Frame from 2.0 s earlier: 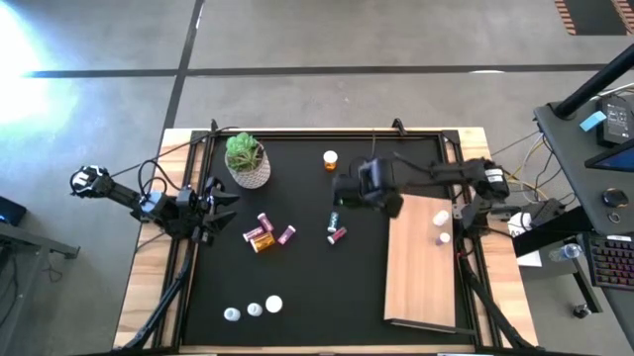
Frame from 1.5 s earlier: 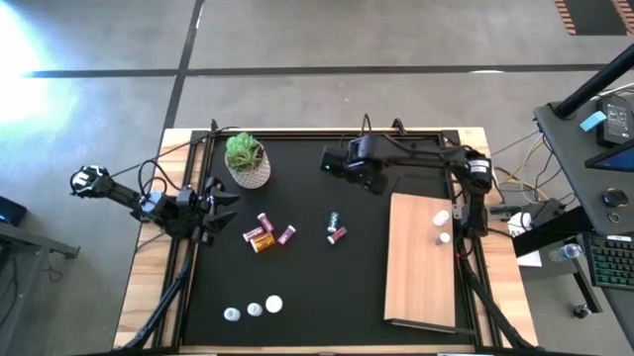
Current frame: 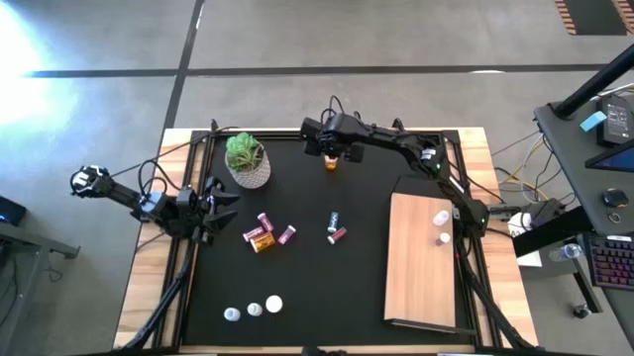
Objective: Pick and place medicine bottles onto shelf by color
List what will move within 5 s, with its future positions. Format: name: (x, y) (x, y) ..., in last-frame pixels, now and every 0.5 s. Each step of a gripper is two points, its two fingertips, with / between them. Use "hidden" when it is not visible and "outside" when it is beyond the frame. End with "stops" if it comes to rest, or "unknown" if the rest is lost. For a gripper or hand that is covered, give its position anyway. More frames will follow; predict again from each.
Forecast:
right gripper: (323, 159)/(340, 162) (323, 162)/(338, 164) (323, 164)/(337, 167) (323, 166)/(336, 169) (332, 202)/(344, 202) (376, 255)/(385, 248) (409, 270)/(418, 262) (438, 275)/(447, 266) stops

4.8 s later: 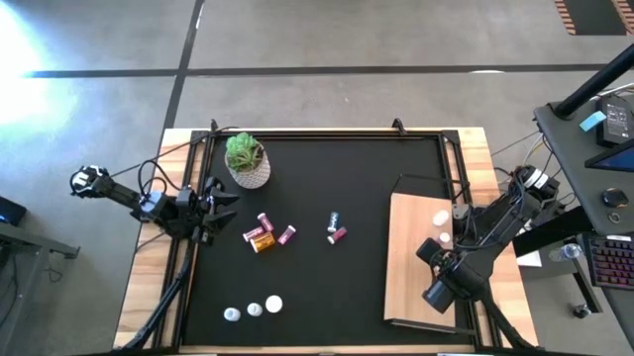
left gripper: (240, 197)/(237, 213) (240, 197)/(237, 213) (240, 197)/(237, 213) (240, 197)/(237, 213) (240, 197)/(237, 213) (240, 197)/(237, 213) (236, 196)/(233, 212) (220, 192)/(216, 207) (259, 197)/(256, 214) (280, 221)/(275, 239) (285, 231)/(278, 248)
right gripper: (438, 274)/(448, 265) (436, 275)/(449, 264) (434, 275)/(450, 262) (422, 277)/(435, 260) (392, 284)/(402, 267) (356, 292)/(370, 277) (349, 286)/(363, 270) (348, 283)/(362, 266) (348, 281)/(362, 265) (338, 272)/(352, 256) (333, 267)/(346, 251)

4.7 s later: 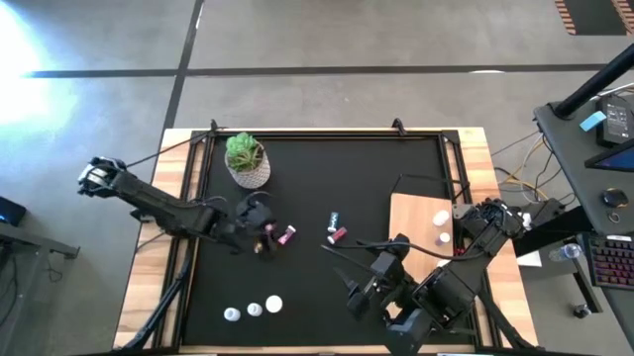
pink bottle with white cap: (286, 234) (290, 233) (293, 232) (300, 229) (300, 243) (302, 247) (303, 249) (303, 250) (303, 249) (303, 248) (316, 245)
left gripper: (282, 231)/(273, 251) (287, 230)/(281, 247) (292, 229)/(288, 242) (298, 226)/(297, 237) (298, 241)/(296, 251) (300, 245)/(298, 254) (302, 247)/(300, 256) stops
right gripper: (332, 267)/(346, 251) (333, 267)/(346, 250) (335, 267)/(347, 250) (335, 268)/(347, 250) (323, 259)/(328, 240) (310, 258)/(314, 238) (305, 258)/(309, 238) (305, 257)/(309, 240) (306, 254)/(309, 242) (306, 252)/(309, 242) (318, 249)/(320, 239)

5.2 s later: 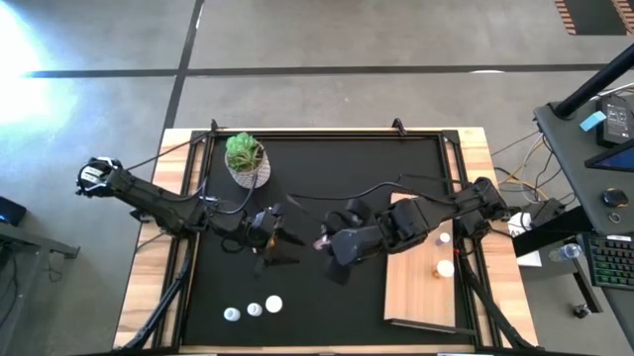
orange bottle with white cap: (443, 269) (443, 269) (443, 269) (443, 269) (443, 269) (443, 269) (443, 269) (443, 269) (443, 272) (443, 284) (443, 284)
pink bottle with white cap: (324, 242) hidden hidden hidden hidden hidden hidden hidden hidden (442, 329) (443, 330)
small purple bottle with white cap: (443, 238) (443, 238) (443, 238) (443, 238) (443, 238) (443, 238) (443, 238) (443, 238) (443, 241) (443, 251) (443, 251)
left gripper: (305, 244)/(300, 261) (310, 245)/(305, 262) (314, 247)/(309, 264) (317, 247)/(312, 263) (319, 246)/(314, 262) (320, 244)/(315, 261) (321, 241)/(316, 257) (321, 238)/(317, 254) stops
right gripper: (326, 247)/(327, 236) (370, 279)/(374, 269) (413, 310)/(421, 302) (436, 319)/(445, 312) (444, 312)/(453, 307) (441, 310)/(450, 304) (441, 311)/(450, 305) (441, 313)/(450, 307) (442, 314)/(454, 308) (443, 312)/(460, 302) (442, 308)/(460, 298)

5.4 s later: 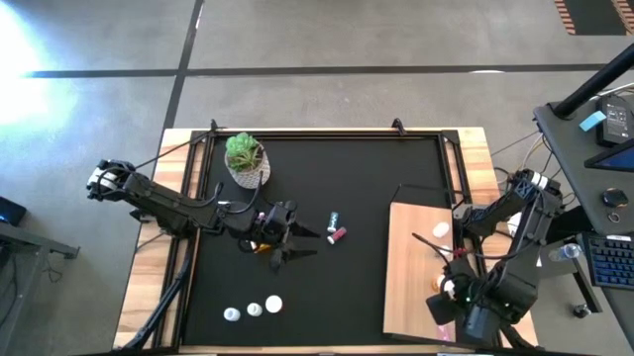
right gripper: (445, 310)/(463, 302) (446, 312)/(464, 305) (441, 312)/(459, 304) (436, 311)/(454, 304) (434, 316)/(452, 309) (434, 319)/(452, 311) (435, 322)/(452, 314) (434, 323)/(452, 315) (434, 319)/(452, 311) (434, 313)/(452, 305) (432, 307)/(450, 299)

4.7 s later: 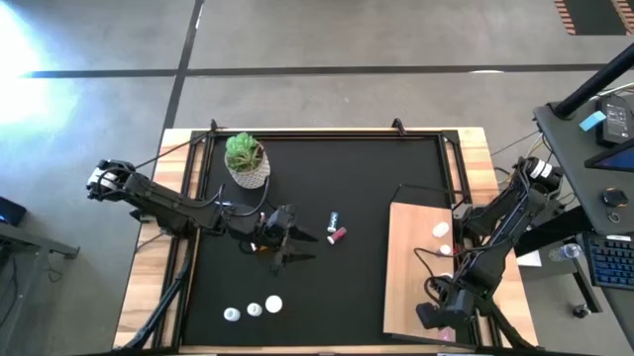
right gripper: (434, 311)/(452, 303) (431, 305)/(449, 297) (431, 304)/(449, 296) (432, 303)/(448, 296) (433, 303)/(447, 296) (434, 302)/(447, 295) (435, 289)/(447, 281) (434, 283)/(446, 275) (431, 280)/(443, 272) (423, 270)/(434, 261) (414, 258)/(423, 249)

